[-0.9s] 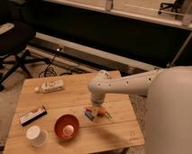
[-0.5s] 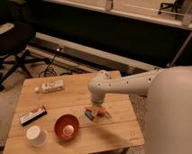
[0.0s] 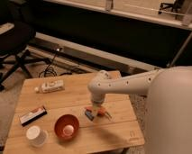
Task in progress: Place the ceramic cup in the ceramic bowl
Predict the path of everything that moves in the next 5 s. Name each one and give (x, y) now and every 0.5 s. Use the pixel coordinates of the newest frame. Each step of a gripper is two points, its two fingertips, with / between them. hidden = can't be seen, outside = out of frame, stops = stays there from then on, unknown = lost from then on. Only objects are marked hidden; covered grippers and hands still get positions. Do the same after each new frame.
white ceramic cup: (37, 136) (37, 136) (37, 136) (37, 136) (37, 136) (37, 136) (37, 136) (37, 136) (39, 130) (53, 115) (64, 114)
robot's right gripper: (92, 114)/(95, 96) (92, 114)/(95, 96) (85, 114)/(86, 95) (59, 119)/(55, 97) (40, 144)/(28, 121) (33, 149)/(19, 128) (33, 146)/(18, 127) (35, 142)/(26, 130) (33, 133)/(31, 131) (45, 112)/(44, 110) (68, 110)/(67, 109)

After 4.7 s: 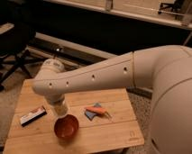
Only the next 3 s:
white ceramic cup: (59, 109) (67, 118) (70, 123) (68, 123) stops
robot's right gripper: (55, 105)/(54, 104) (69, 117)/(69, 116) (67, 118)/(66, 117) (60, 122)/(59, 121) (62, 126)/(58, 120) (68, 130)/(57, 113) (68, 131)/(57, 112)

